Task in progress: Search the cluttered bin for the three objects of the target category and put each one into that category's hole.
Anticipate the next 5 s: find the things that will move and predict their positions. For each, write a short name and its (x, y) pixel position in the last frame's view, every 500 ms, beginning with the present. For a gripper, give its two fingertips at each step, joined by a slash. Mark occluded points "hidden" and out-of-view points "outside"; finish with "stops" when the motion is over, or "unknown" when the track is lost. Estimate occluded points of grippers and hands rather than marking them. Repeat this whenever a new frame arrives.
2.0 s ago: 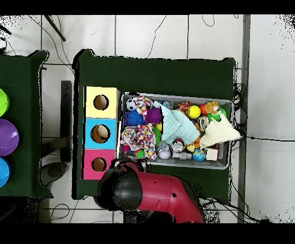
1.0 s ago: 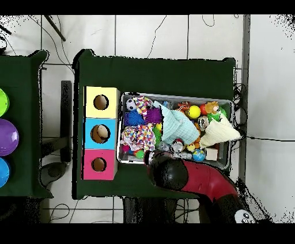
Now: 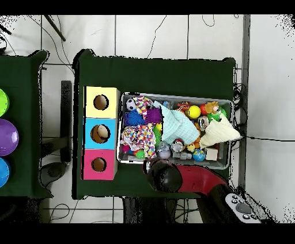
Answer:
gripper: (150, 162)/(159, 161) (149, 161)/(158, 160) (149, 160)/(158, 159) (152, 152)/(161, 150) (156, 139)/(165, 138) (164, 127)/(173, 126) (174, 123)/(183, 123) (175, 124)/(184, 123) (168, 128)/(178, 126) (166, 130)/(176, 128) (168, 133)/(177, 132)

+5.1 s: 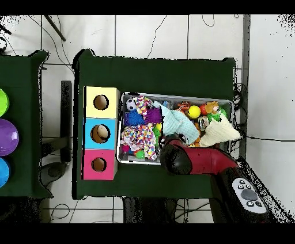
gripper: (168, 135)/(177, 133) (162, 147)/(171, 146) (159, 157)/(168, 155) (159, 158)/(168, 157) (159, 158)/(168, 156) (161, 155)/(170, 153) (162, 156)/(171, 155) (159, 160)/(168, 159) (159, 159)/(168, 158) (160, 158)/(166, 157) (164, 158)/(164, 158)

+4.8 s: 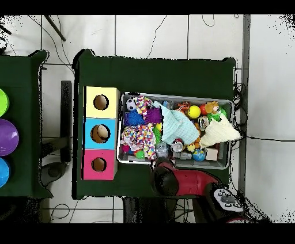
gripper: (162, 158)/(165, 158) (164, 158)/(164, 158) (163, 154)/(163, 154) (159, 150)/(159, 150) (157, 147)/(157, 147) (152, 146)/(161, 145) (156, 146)/(165, 145) (159, 147)/(168, 146) (153, 144)/(162, 142) (150, 141)/(158, 139) (148, 141)/(157, 140)

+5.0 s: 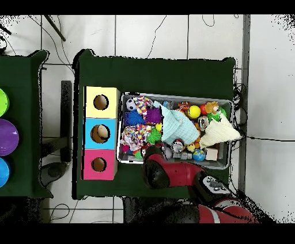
gripper: (149, 141)/(157, 140) (149, 141)/(157, 140) (153, 140)/(153, 140) (153, 140)/(153, 140) (156, 142)/(156, 142) (160, 147)/(160, 147) (157, 142)/(157, 142) (155, 140)/(155, 140) (147, 139)/(156, 137) stops

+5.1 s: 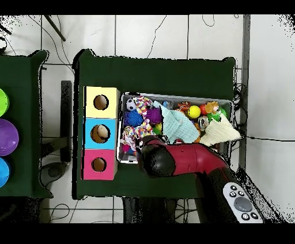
gripper: (146, 138)/(156, 136) (153, 143)/(163, 141) (155, 151)/(164, 149) (156, 164)/(165, 162) (157, 167)/(166, 165) (157, 167)/(166, 166) (162, 171)/(171, 169) (163, 169)/(172, 167) (160, 167)/(169, 165) (158, 164)/(167, 162) (157, 164)/(165, 162)

